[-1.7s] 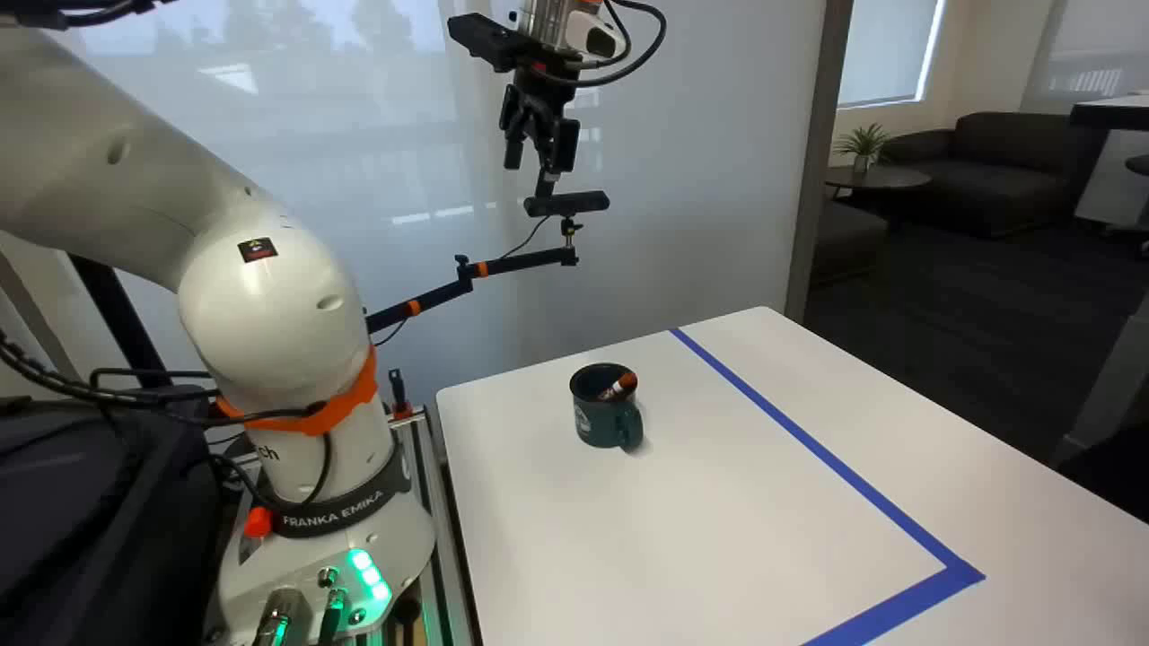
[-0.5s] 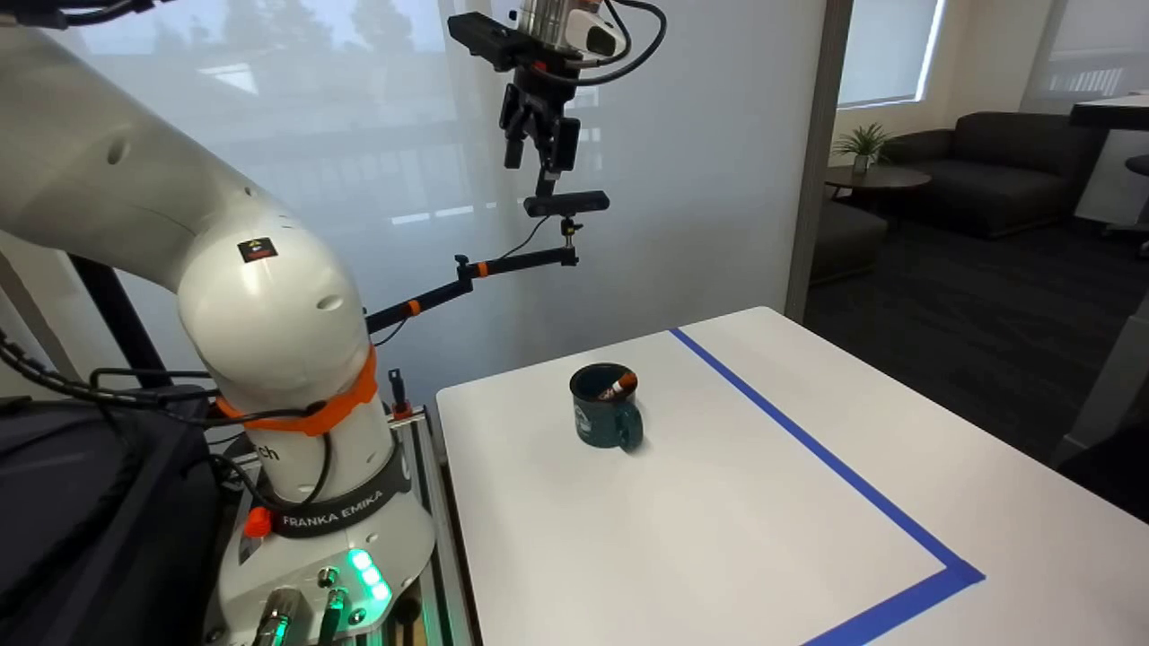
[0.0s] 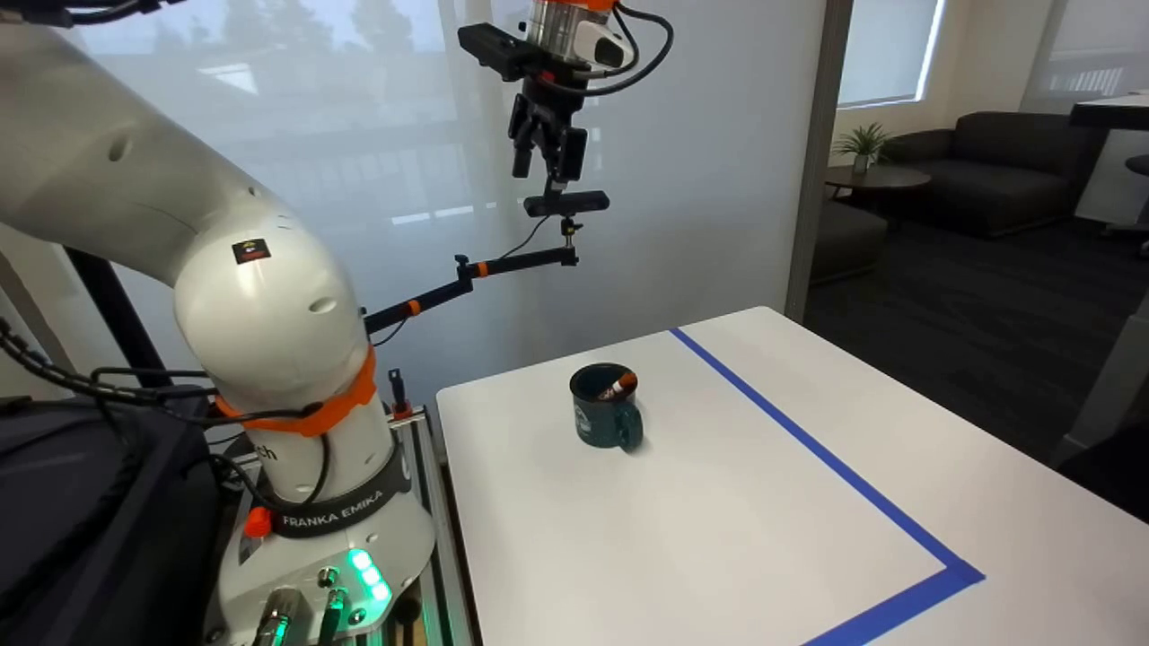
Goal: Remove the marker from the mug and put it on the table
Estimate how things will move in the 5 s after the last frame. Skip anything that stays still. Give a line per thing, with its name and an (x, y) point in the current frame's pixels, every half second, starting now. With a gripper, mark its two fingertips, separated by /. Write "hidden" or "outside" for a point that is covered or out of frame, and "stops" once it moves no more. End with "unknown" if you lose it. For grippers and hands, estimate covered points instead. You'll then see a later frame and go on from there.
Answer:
gripper: (550, 206)/(521, 180) (575, 234)/(560, 209) (567, 261)/(574, 240) (568, 296)/(587, 279) (565, 321)/(588, 307) (578, 342)/(603, 327) (620, 341)/(636, 318) (606, 335)/(621, 312) (602, 347)/(614, 331) (599, 362)/(610, 348) (593, 378)/(608, 361)

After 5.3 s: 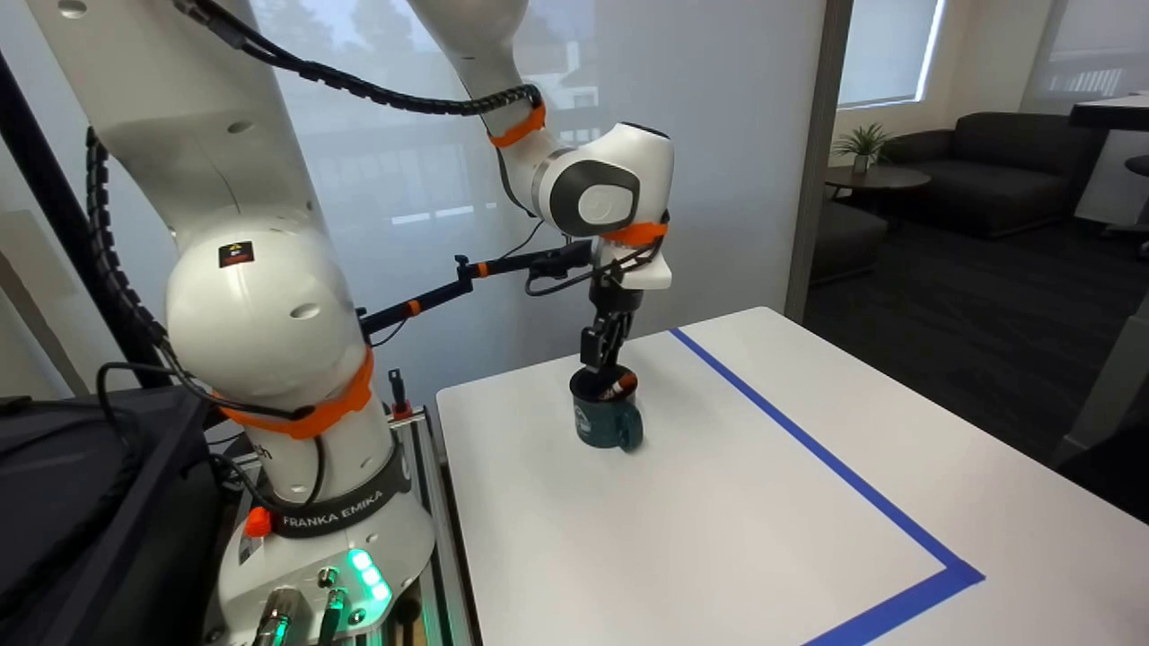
red and white marker: (607, 395) (607, 395) (607, 395) (613, 392) (619, 389) (623, 385) (618, 379) (584, 338) (541, 331) (589, 367) (652, 409)
gripper: (594, 382)/(608, 366) (598, 394)/(613, 377) (609, 393)/(619, 376) (614, 387)/(623, 372) (619, 392)/(626, 375) (630, 388)/(633, 381) (626, 382)/(628, 376) (593, 343)/(596, 338) (544, 331)/(549, 327) (587, 363)/(594, 358) (652, 420)/(658, 412)

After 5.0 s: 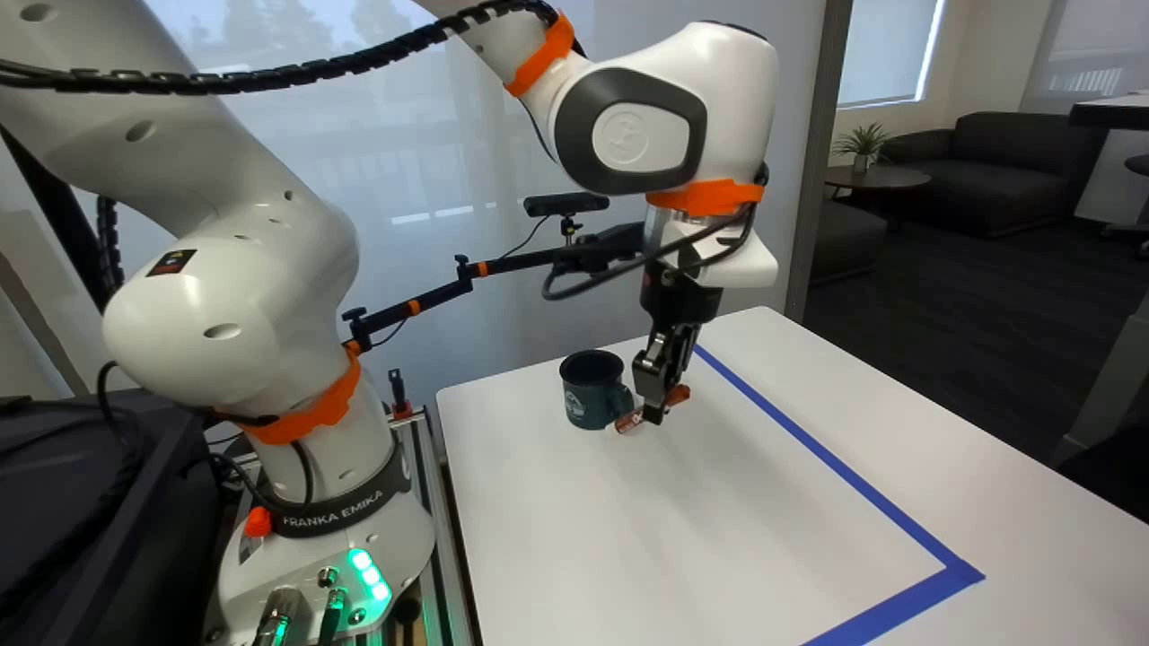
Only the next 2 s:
red and white marker: (652, 409) (701, 458) (745, 485) (757, 497) (765, 508)
gripper: (652, 420)/(658, 412) (701, 469)/(704, 460) (755, 494)/(755, 484) (775, 509)/(773, 495) (780, 493)/(773, 457)

